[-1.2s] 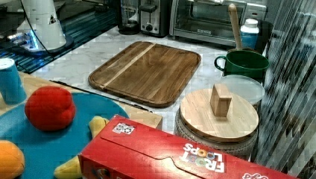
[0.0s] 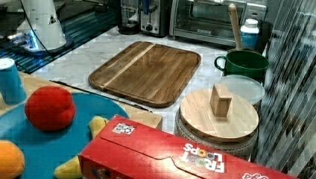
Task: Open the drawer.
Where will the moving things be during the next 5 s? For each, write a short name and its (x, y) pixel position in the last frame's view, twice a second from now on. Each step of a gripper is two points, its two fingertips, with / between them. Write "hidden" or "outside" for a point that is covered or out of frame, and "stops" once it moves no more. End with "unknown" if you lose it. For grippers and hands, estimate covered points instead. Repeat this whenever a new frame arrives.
black robot gripper: (147, 14)/(163, 6) (137, 31)/(154, 23) (117, 53)/(138, 41) (108, 70)/(130, 56) (106, 84)/(127, 69) (105, 97)/(125, 81) (111, 98)/(130, 86) (117, 90)/(137, 78) (124, 83)/(144, 72) (132, 77)/(151, 67) (134, 73)/(153, 65)

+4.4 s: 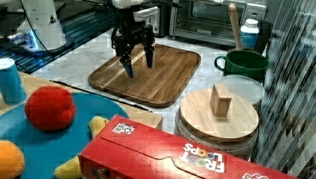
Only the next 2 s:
black robot gripper: (132, 78)/(150, 68) (134, 74)/(153, 65) (136, 70)/(155, 62) (139, 66)/(157, 59) (142, 62)/(159, 56)

